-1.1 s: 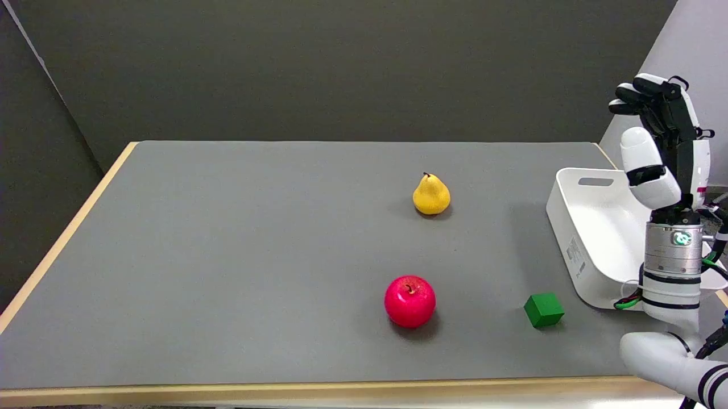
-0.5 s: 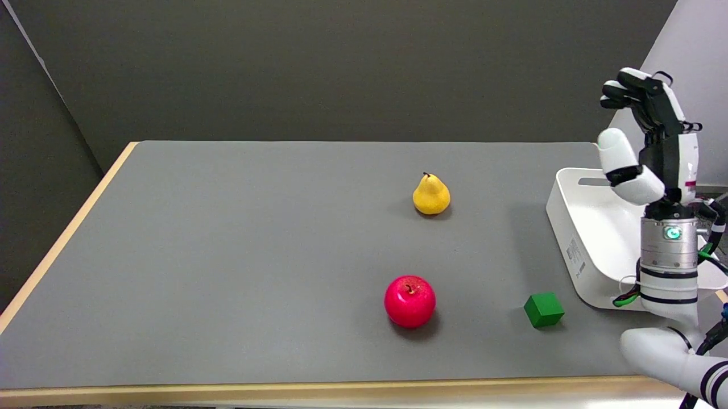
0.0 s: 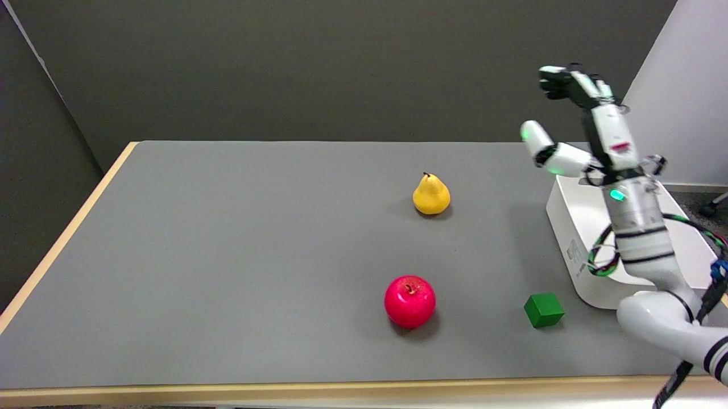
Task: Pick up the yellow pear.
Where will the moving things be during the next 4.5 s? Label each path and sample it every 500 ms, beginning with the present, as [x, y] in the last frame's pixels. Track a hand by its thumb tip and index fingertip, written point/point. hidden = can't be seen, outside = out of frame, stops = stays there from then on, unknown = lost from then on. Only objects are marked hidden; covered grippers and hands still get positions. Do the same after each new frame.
five-fingered robot hand: [527, 125]/[540, 75] [465, 138]/[472, 94] [441, 165]/[444, 127] [430, 188]/[433, 151] [424, 199]/[427, 162] [423, 205]/[424, 168] [421, 210]/[420, 174] [422, 211]/[419, 177] [429, 219]/[424, 181] [429, 228]/[430, 185]

